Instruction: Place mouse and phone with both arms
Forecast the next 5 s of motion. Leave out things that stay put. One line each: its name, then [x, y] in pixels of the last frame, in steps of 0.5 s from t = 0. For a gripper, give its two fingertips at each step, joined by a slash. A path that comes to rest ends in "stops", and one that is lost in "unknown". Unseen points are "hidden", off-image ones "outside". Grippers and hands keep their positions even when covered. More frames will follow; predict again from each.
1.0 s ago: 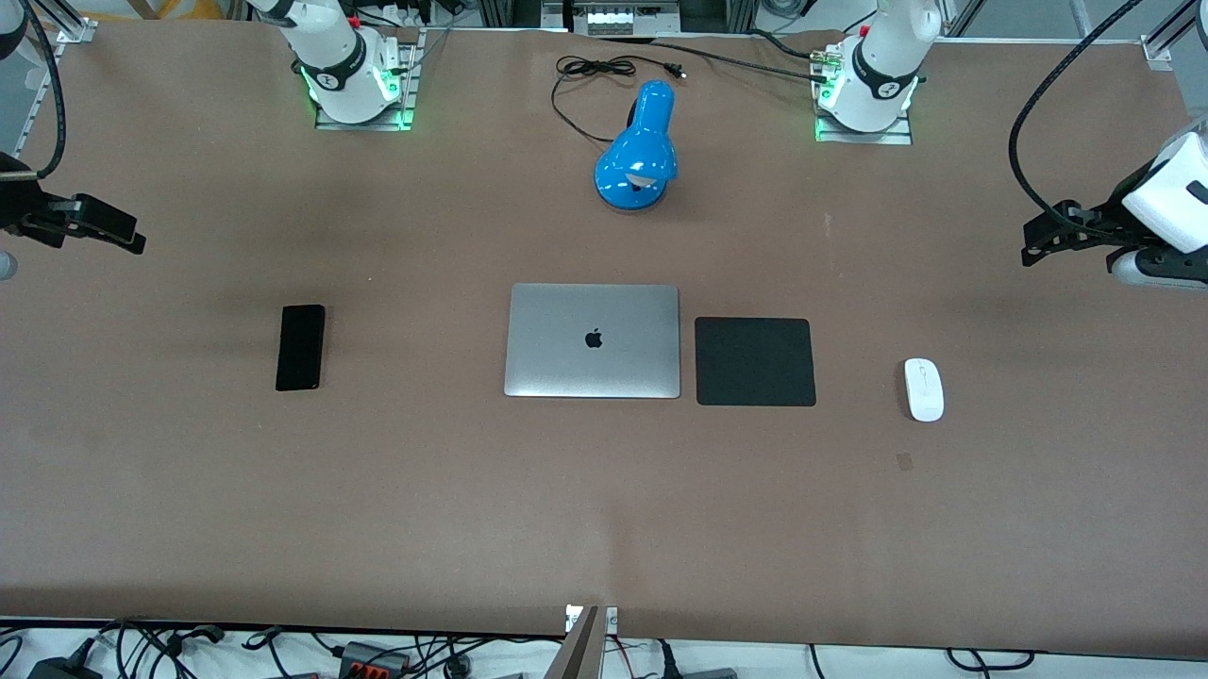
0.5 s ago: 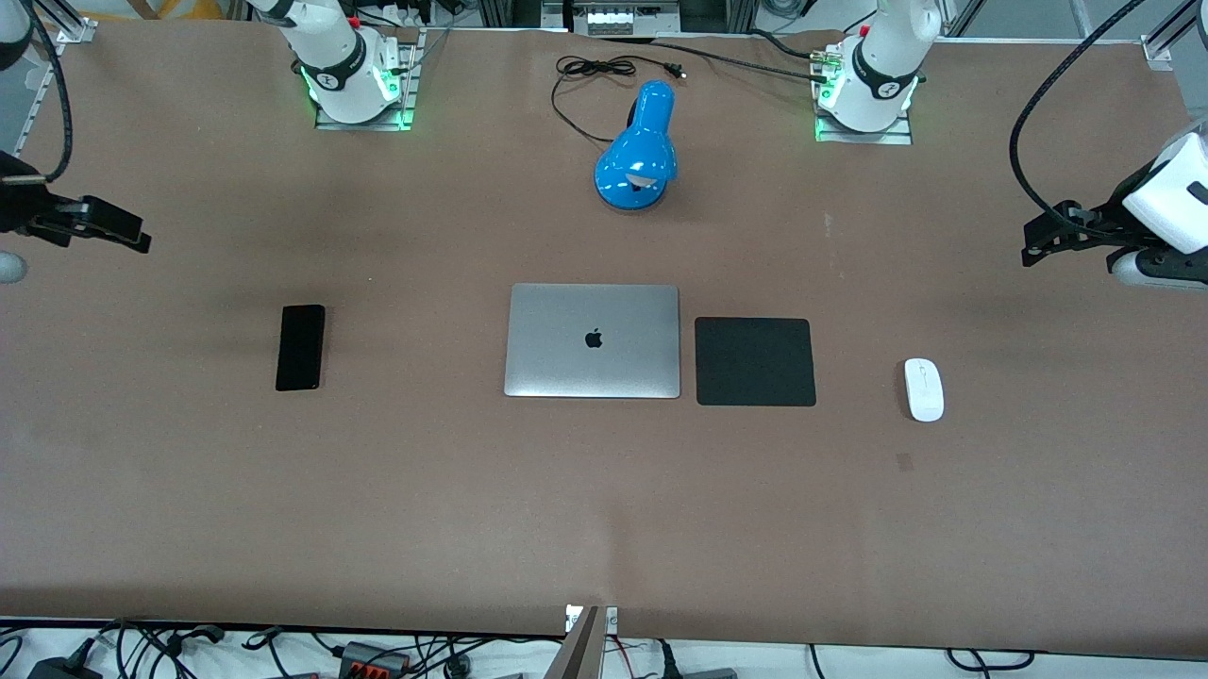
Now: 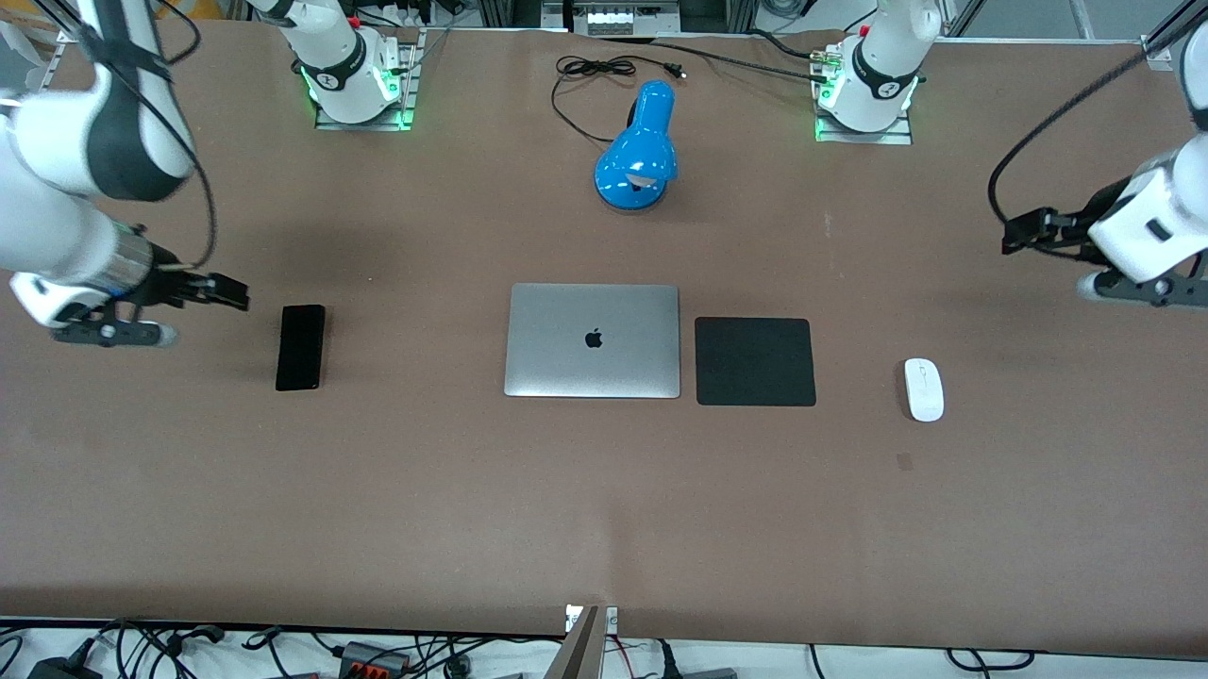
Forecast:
black phone: [300, 347] [300, 347] [300, 347] [300, 347] [311, 348] [367, 347] [431, 344] [443, 345] [455, 345] stops
white computer mouse: [923, 389] [923, 389] [923, 389] [923, 389] [931, 389] [942, 384] [892, 371] [772, 361] [761, 360] stops
robot's left gripper: [1004, 249]/[1075, 256] [942, 367]/[1000, 372] [918, 406]/[969, 409] [901, 395]/[948, 397] [907, 398]/[939, 399] [938, 389]/[973, 392] [844, 370]/[883, 374] [751, 365]/[785, 366] [745, 365]/[777, 366] [743, 367]/[793, 367] [857, 359]/[918, 365]
robot's right gripper: [187, 303]/[245, 305] [257, 324]/[306, 325] [273, 336]/[321, 337] [281, 344]/[327, 343] [284, 344]/[323, 343] [347, 345]/[386, 344] [428, 337]/[465, 338] [428, 339]/[466, 340] [436, 340]/[477, 341] [370, 358]/[419, 365] [152, 322]/[212, 335]

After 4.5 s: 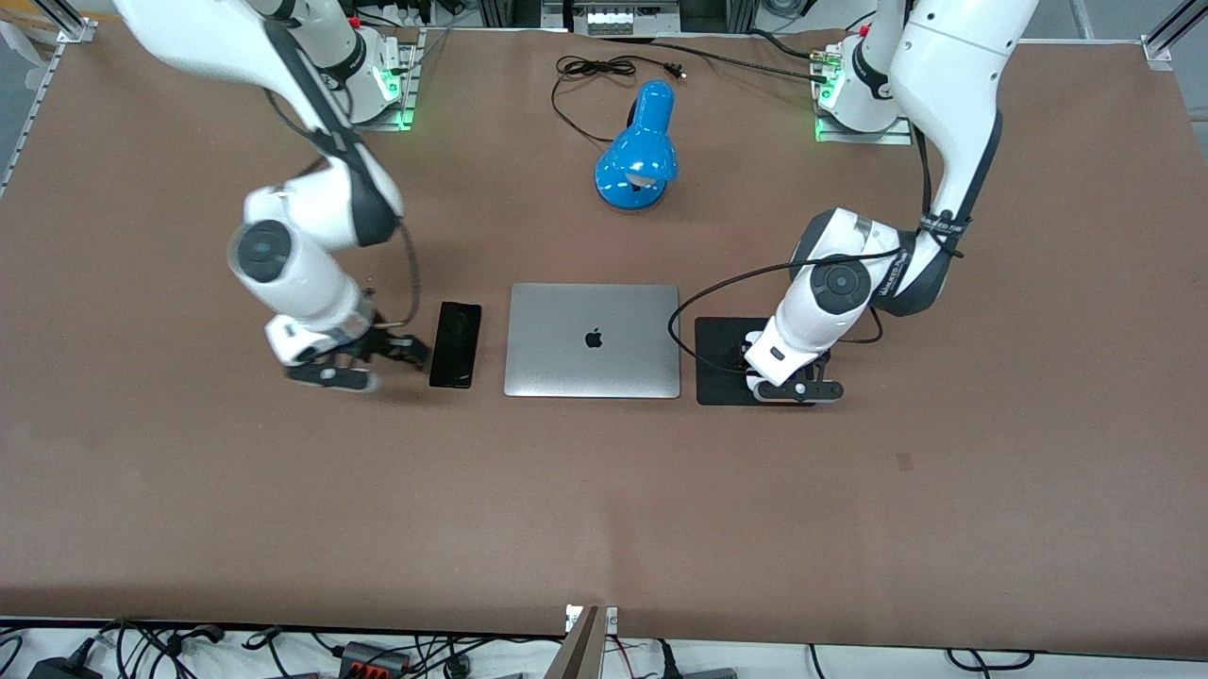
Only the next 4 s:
robot's left gripper: [743, 367]/[793, 367] [857, 359]/[918, 365] [953, 329]/[1026, 337] [1002, 256]/[1079, 261] [1005, 226]/[1081, 235] stops
robot's right gripper: [369, 358]/[418, 365] [151, 322]/[212, 335] [54, 260]/[125, 275] [55, 268]/[129, 281] [47, 256]/[124, 263] [46, 255]/[124, 262] [50, 258]/[126, 265] stops

